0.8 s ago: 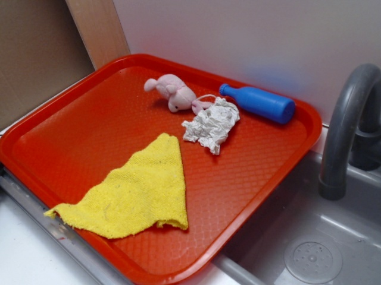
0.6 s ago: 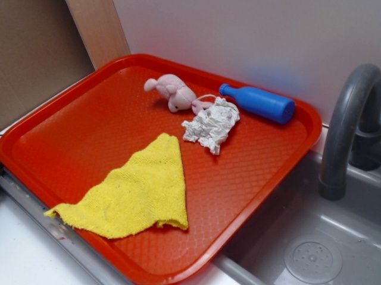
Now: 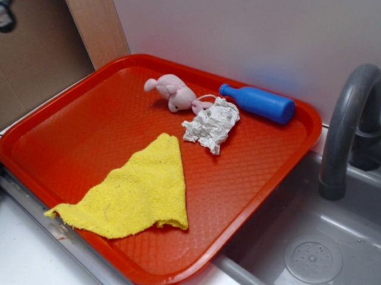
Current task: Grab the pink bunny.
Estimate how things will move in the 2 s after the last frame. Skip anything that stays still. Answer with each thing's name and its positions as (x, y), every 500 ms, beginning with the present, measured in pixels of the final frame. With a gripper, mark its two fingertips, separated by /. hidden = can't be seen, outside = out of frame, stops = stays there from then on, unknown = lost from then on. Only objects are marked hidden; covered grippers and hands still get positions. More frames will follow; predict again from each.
black robot gripper: (8, 30)/(12, 0) (87, 62)/(101, 26) (111, 84)/(137, 51) (135, 107)/(174, 75) (152, 120)/(194, 90)

